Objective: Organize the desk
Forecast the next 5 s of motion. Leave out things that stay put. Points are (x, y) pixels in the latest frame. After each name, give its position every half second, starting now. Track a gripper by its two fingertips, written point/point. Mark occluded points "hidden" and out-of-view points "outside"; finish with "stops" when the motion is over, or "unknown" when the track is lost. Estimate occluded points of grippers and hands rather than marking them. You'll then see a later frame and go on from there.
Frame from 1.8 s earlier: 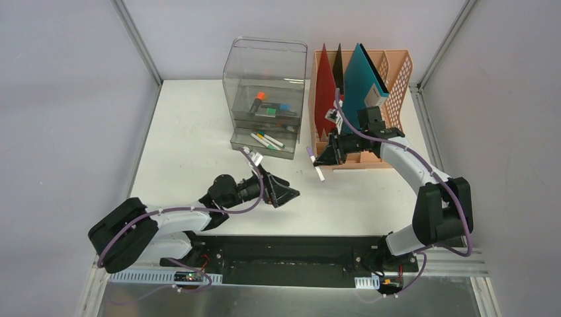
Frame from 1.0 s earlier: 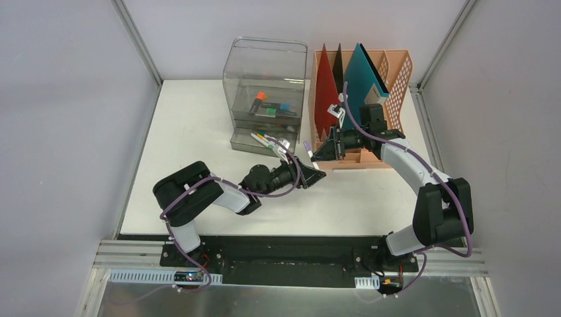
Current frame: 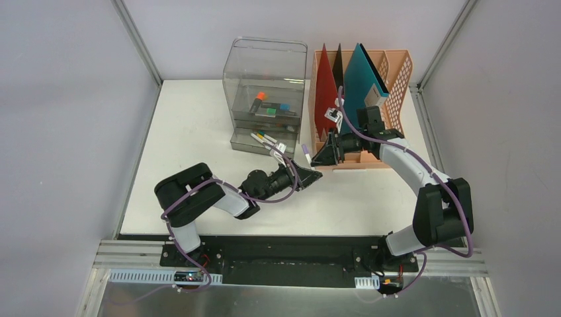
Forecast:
white marker with purple cap: (310, 161) (284, 158) (268, 151) (271, 132) (275, 137) stops
robot's left gripper: (320, 172)/(321, 172) (297, 170)/(298, 170) (283, 160)/(283, 159) (285, 140)/(286, 138) (278, 137)/(283, 127) (269, 134)/(276, 124) (254, 146)/(263, 138) (245, 158)/(253, 151) (237, 164)/(244, 157) stops
robot's right gripper: (311, 164)/(312, 161) (314, 173)/(318, 160) (316, 175)/(321, 161) (317, 175)/(322, 160) (318, 175)/(324, 159) (322, 174)/(329, 157) (329, 175)/(336, 154) (339, 171)/(349, 150) (348, 170)/(360, 150) (341, 178)/(351, 159) (338, 181)/(346, 163)

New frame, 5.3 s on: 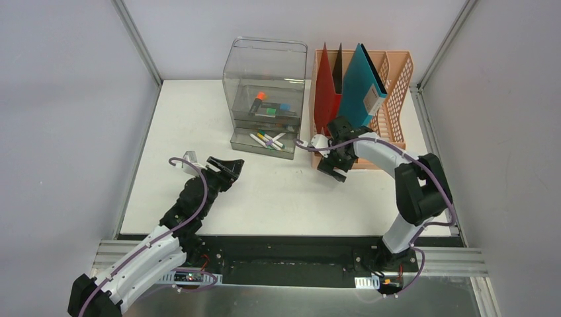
plain white marker: (349, 170) (349, 170) (349, 170) (349, 171) (350, 175) (350, 179) (350, 181) (349, 185) (341, 186) (329, 174) (322, 161)
robot's left gripper: (234, 168)/(242, 160) (234, 169)/(243, 162) (234, 170)/(243, 163) (234, 170)/(243, 163) (235, 170)/(243, 163) (236, 172)/(244, 164) (236, 172)/(244, 164) (243, 171)/(251, 164) (255, 172)/(264, 168) (282, 177)/(291, 182) (310, 169)/(321, 178)
robot's right gripper: (339, 179)/(347, 161) (335, 180)/(340, 164) (338, 182)/(343, 166) (342, 184)/(345, 168) (342, 181)/(343, 174) (341, 184)/(342, 176) (346, 186)/(347, 178) (349, 187)/(349, 185) (341, 188)/(341, 186) (324, 173)/(325, 172) (321, 161)/(321, 161)

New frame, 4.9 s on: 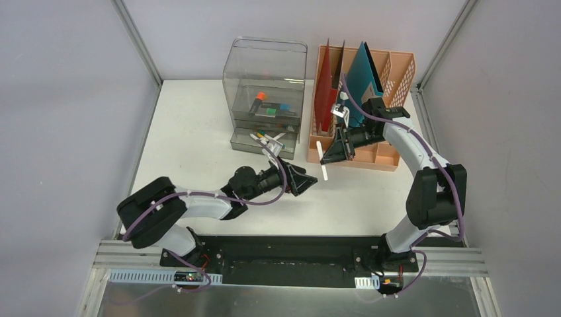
plain white marker: (322, 161) (322, 158) (322, 157) (306, 155) (277, 147) (252, 135) (259, 126) hidden hidden (257, 143) (257, 142)
robot's left gripper: (306, 170)/(317, 178) (324, 167)/(330, 171) (328, 169)/(329, 170) (315, 168)/(315, 168) (284, 158)/(285, 158) (267, 144)/(268, 144) (275, 136)/(276, 134) (277, 138)/(282, 132) (273, 141)/(278, 135) (267, 148)/(270, 143) (262, 156)/(263, 155)
robot's right gripper: (321, 162)/(321, 161) (321, 161)/(320, 160) (321, 160)/(320, 159) (323, 171)/(322, 160) (325, 172)/(326, 158) stops

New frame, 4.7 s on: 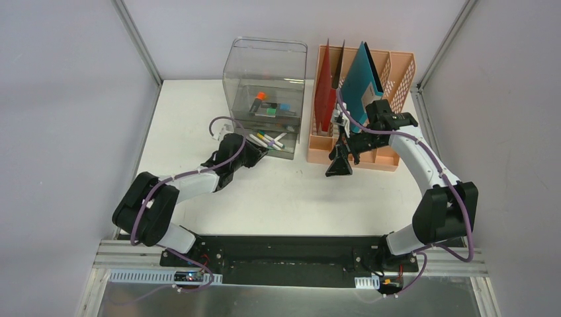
smoky transparent drawer: (265, 141) (265, 140) (265, 139) (266, 134) (267, 128) (268, 123) stops
robot's left gripper: (266, 150)/(267, 149) (262, 158)/(262, 158) (264, 154)/(264, 154) (266, 147)/(269, 143) (266, 141)/(271, 134) (263, 144)/(270, 137) (259, 143)/(270, 140) (227, 115)/(249, 125) (232, 105)/(254, 116) (220, 83)/(246, 94) (206, 95)/(235, 108)
robot's right gripper: (326, 174)/(329, 158) (326, 174)/(329, 158) (326, 174)/(329, 158) (326, 174)/(330, 158) (327, 174)/(330, 158) (329, 173)/(333, 156) (347, 164)/(355, 148) (375, 136)/(395, 124) (380, 92)/(397, 81) (391, 75)/(409, 72) (393, 90)/(413, 91)

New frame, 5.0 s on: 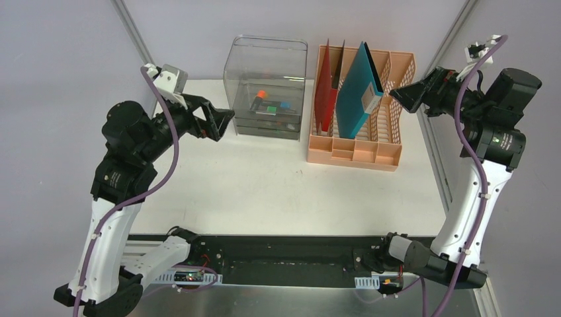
robot's left gripper: (206, 97)/(234, 109) (212, 102)/(239, 113) (213, 110)/(240, 121) (213, 109)/(239, 120) (210, 109)/(237, 120) stops
robot's right gripper: (393, 91)/(413, 91) (391, 97)/(403, 97) (396, 103)/(406, 103) (397, 100)/(407, 101) (398, 100)/(407, 101) (398, 100)/(407, 101) (398, 101)/(406, 102) (396, 103)/(405, 104) stops

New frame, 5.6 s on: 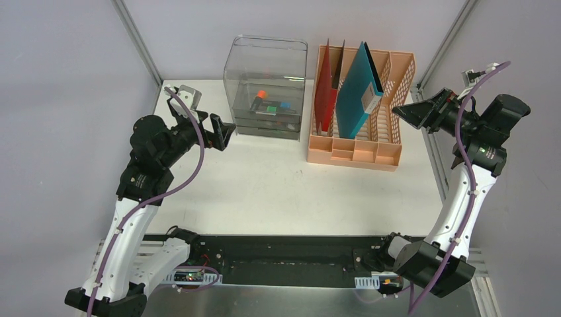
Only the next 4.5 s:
robot's left gripper: (208, 112)/(235, 123) (209, 112)/(235, 123) (226, 115)/(248, 129) (224, 112)/(247, 127) (214, 108)/(239, 125) (217, 109)/(241, 124) (219, 110)/(243, 124) (220, 109)/(244, 123) (213, 107)/(238, 114) (202, 100)/(230, 109)
robot's right gripper: (394, 108)/(404, 110) (393, 110)/(403, 112) (388, 120)/(392, 124) (398, 97)/(405, 97) (398, 97)/(405, 97) (397, 100)/(404, 99) (396, 101)/(403, 101) (399, 97)/(410, 102) (415, 92)/(436, 100) (421, 83)/(447, 87)

